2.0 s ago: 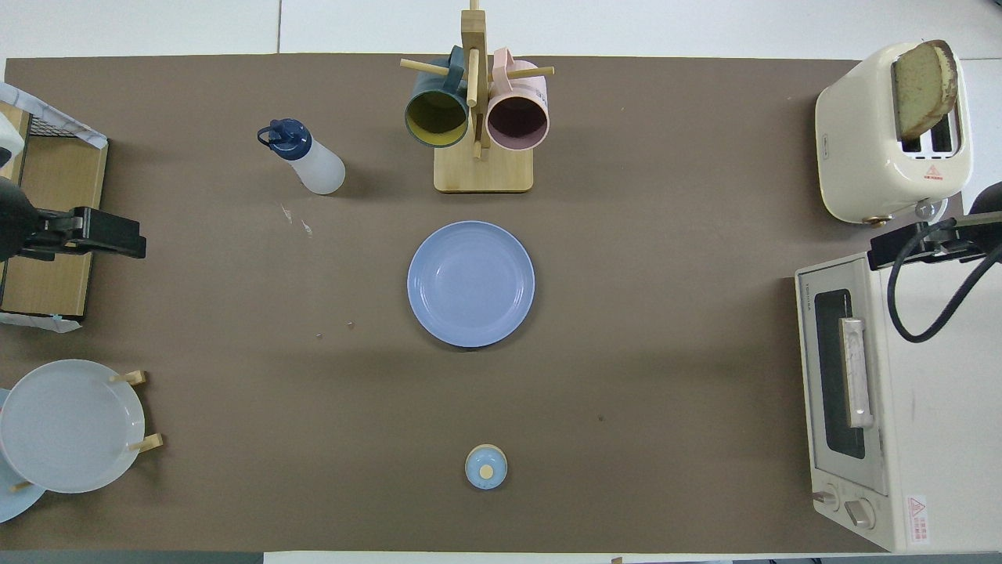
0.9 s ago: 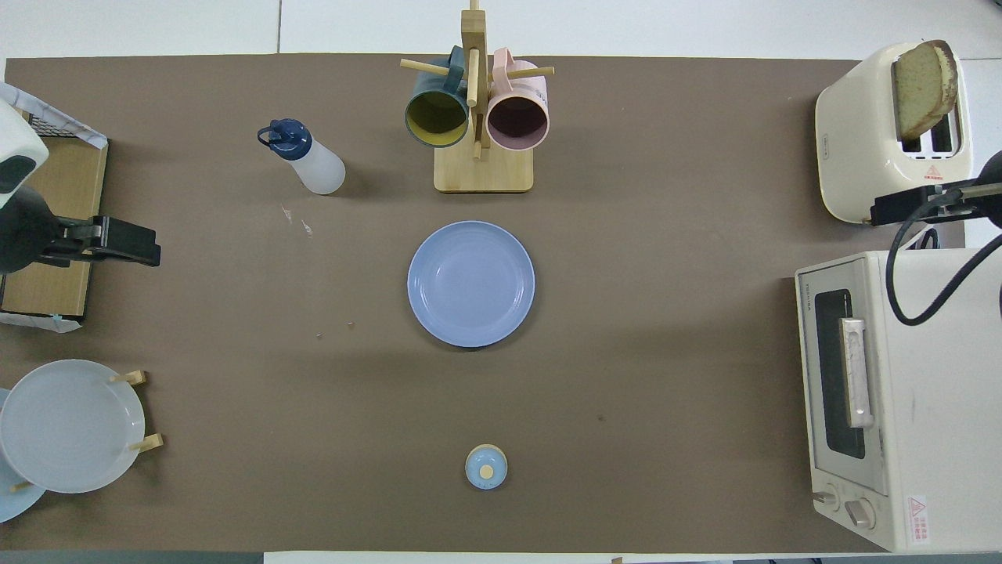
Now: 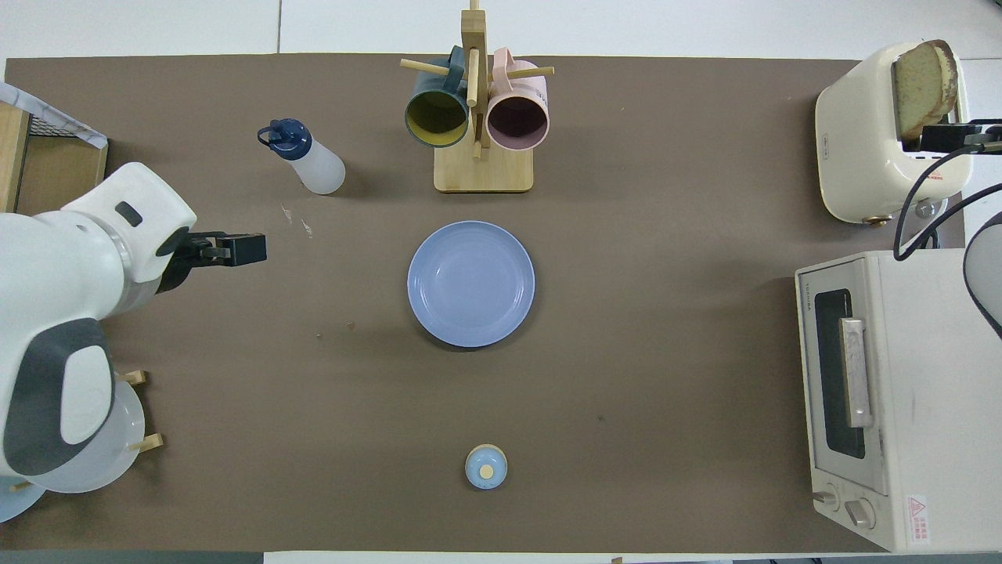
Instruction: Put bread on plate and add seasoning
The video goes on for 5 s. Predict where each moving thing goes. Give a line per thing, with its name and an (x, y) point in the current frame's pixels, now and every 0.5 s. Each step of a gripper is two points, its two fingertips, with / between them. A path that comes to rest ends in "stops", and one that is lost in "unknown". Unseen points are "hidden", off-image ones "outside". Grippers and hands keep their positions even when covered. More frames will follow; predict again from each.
slice of bread: (924, 91) (924, 91) (924, 91) (924, 91) (926, 91) (903, 111) (730, 184) (545, 247) (471, 275) (458, 288) (455, 289)
robot's left gripper: (251, 238)/(179, 237) (306, 238)/(242, 239) (334, 240)/(275, 239) (341, 236)/(284, 235) (345, 234)/(289, 233) (347, 233)/(293, 232) (337, 218)/(283, 216) (327, 202)/(270, 198) (341, 197)/(287, 197) (339, 171)/(284, 173) (338, 158)/(282, 160)
robot's right gripper: outside/(930, 131) (990, 102)/(910, 104) (998, 86)/(919, 90) (971, 84)/(915, 88) (960, 74)/(951, 77) (954, 74)/(947, 76) (751, 157)/(745, 160) (557, 227)/(551, 228) (462, 269)/(457, 269) (469, 280)/(464, 281) (464, 282)/(459, 282)

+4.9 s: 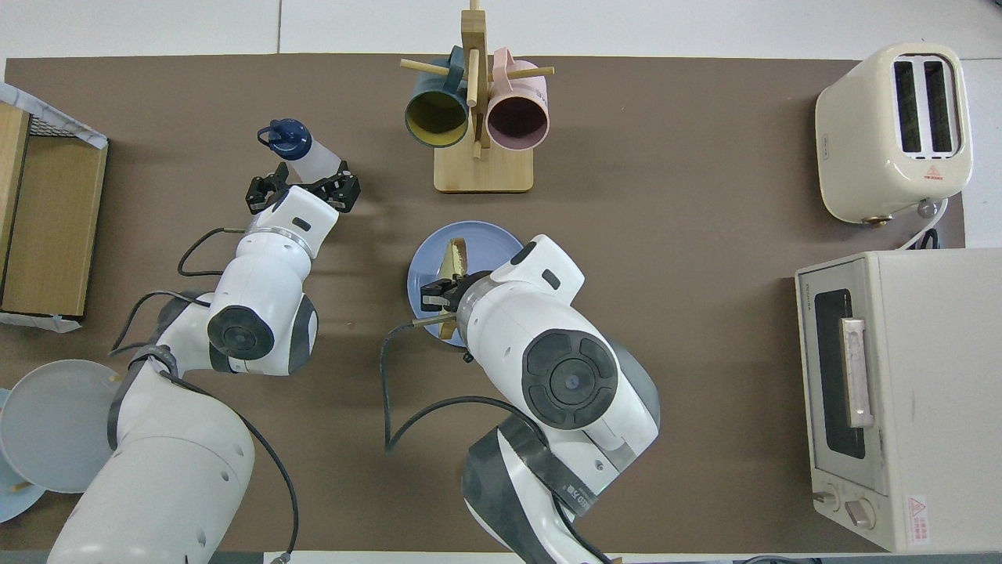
slice of bread: (454, 288) (462, 298) (471, 302) (484, 298) (495, 301) (503, 299) (510, 298) (508, 291) (505, 283) (498, 281) (487, 284)
seasoning bottle with blue cap: (305, 157) (305, 157) (305, 155) (304, 154) (301, 149) (298, 126) (285, 102) (261, 127) (237, 185) (224, 232) (227, 255)
robot's left gripper: (338, 160)/(283, 162) (329, 151)/(273, 154) (334, 149)/(279, 151) (325, 144)/(294, 145) (322, 142)/(292, 143) (316, 113)/(287, 116) (304, 108)/(273, 106) (283, 133)/(250, 124) (248, 208)/(219, 186) (235, 272)/(218, 240) (230, 294)/(222, 259)
robot's right gripper: (462, 280)/(457, 280) (477, 298)/(472, 298) (494, 301)/(489, 302) (512, 292)/(507, 292) (529, 297)/(525, 297) (546, 296)/(542, 295) (547, 296)/(543, 296) (542, 288)/(538, 287) (534, 277)/(530, 276) (522, 280)/(518, 279) (504, 281)/(500, 280)

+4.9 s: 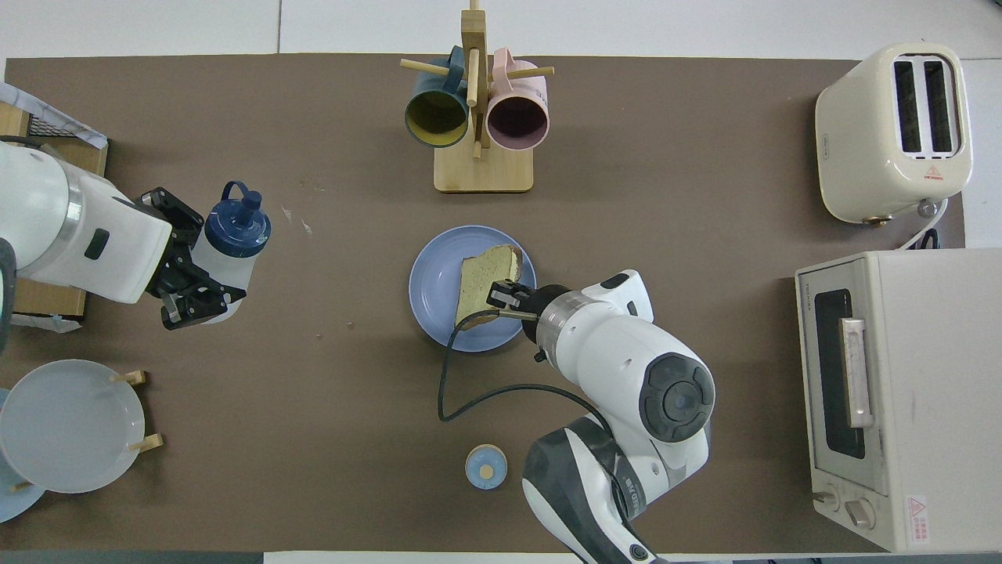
slice of bread: (488, 285) (484, 282) (470, 293) (468, 300) (484, 294) (501, 294) stops
seasoning bottle with blue cap: (227, 254) (227, 260) (205, 261) (192, 267) (189, 275) (189, 277) (189, 277) (189, 277) (192, 279) (211, 288) (253, 316)
robot's left gripper: (231, 293)/(222, 258) (228, 295)/(222, 259) (209, 294)/(205, 257) (191, 299)/(189, 262) (186, 311)/(185, 274) (187, 313)/(186, 276) (187, 313)/(186, 276) (187, 313)/(186, 276) (188, 313)/(187, 277) (211, 327)/(212, 290) (244, 353)/(246, 316)
robot's right gripper: (508, 284)/(504, 283) (501, 280)/(496, 279) (475, 301)/(470, 301) (493, 298)/(489, 297) (527, 288)/(523, 287) (538, 297)/(535, 296) (548, 301)/(524, 296) (558, 302)/(504, 291) (548, 289)/(483, 276) (505, 292)/(429, 264) (432, 311)/(343, 286)

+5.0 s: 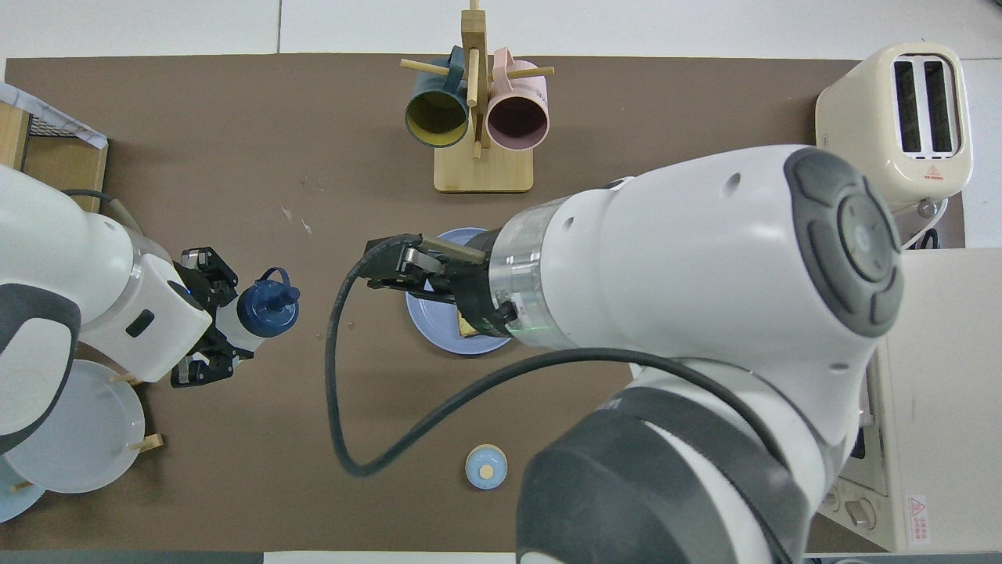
seasoning bottle with blue cap: (254, 316) (272, 326) (272, 326) (272, 326) (272, 326) (272, 326) (272, 326) (273, 324) (277, 319) stops
robot's right gripper: (430, 312)/(341, 287) (384, 304)/(310, 290) (353, 301)/(297, 294) (346, 304)/(295, 295) (337, 302)/(303, 296) (326, 300)/(312, 298) (321, 299)/(318, 298) (323, 295)/(320, 294) (337, 275)/(334, 274) (358, 259)/(352, 255) (448, 262)/(397, 238)

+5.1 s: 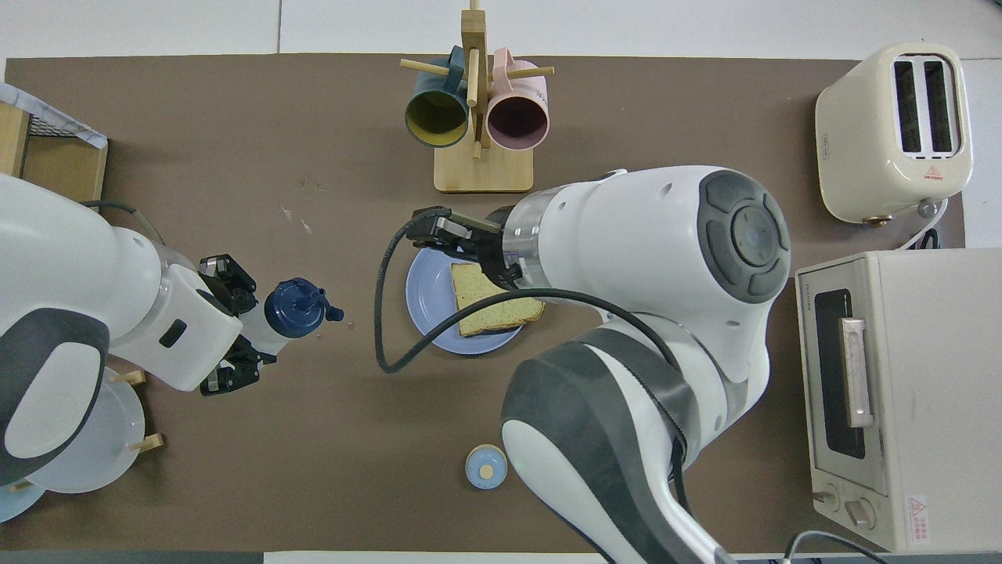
seasoning bottle with blue cap: (280, 316) (285, 306) (308, 282) (380, 262) (377, 267) (373, 264) (358, 240) (342, 217) (352, 224) (338, 213) (349, 220)
robot's left gripper: (263, 355)/(261, 318) (270, 341)/(266, 304) (282, 316)/(276, 281) (339, 286)/(332, 254) (359, 280)/(356, 249) (357, 274)/(358, 244) (335, 256)/(338, 226) (299, 216)/(303, 184) (335, 241)/(342, 210) (318, 232)/(324, 200) (297, 210)/(303, 179)
robot's right gripper: (481, 261)/(422, 238) (726, 229)/(653, 221) (947, 242)/(860, 241) (977, 265)/(888, 268) (977, 265)/(889, 268) (970, 262)/(882, 265) (986, 263)/(898, 264) stops

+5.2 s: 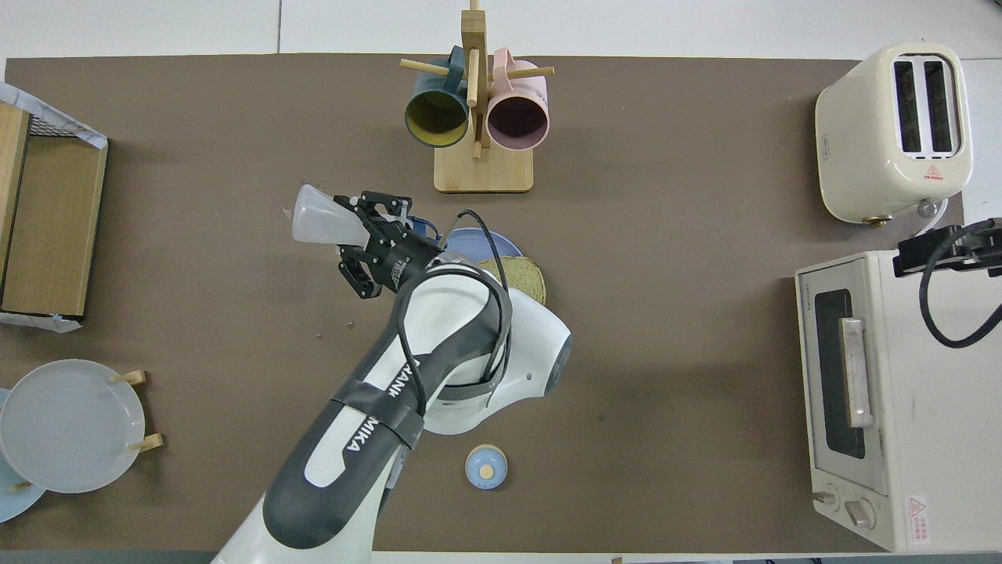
seasoning bottle with blue cap: (355, 224) (400, 275) (361, 252) (370, 256) (385, 278) (331, 243) (300, 222) (279, 199) (259, 183) (261, 160) (252, 161)
robot's left gripper: (324, 226)/(333, 196) (381, 283)/(393, 255) (317, 250)/(325, 221) (348, 263)/(357, 235) (355, 282)/(364, 253) (311, 257)/(313, 228) (260, 237)/(249, 205) (256, 231)/(232, 203) (267, 200)/(237, 180) (279, 172)/(247, 164) (288, 167)/(257, 165)

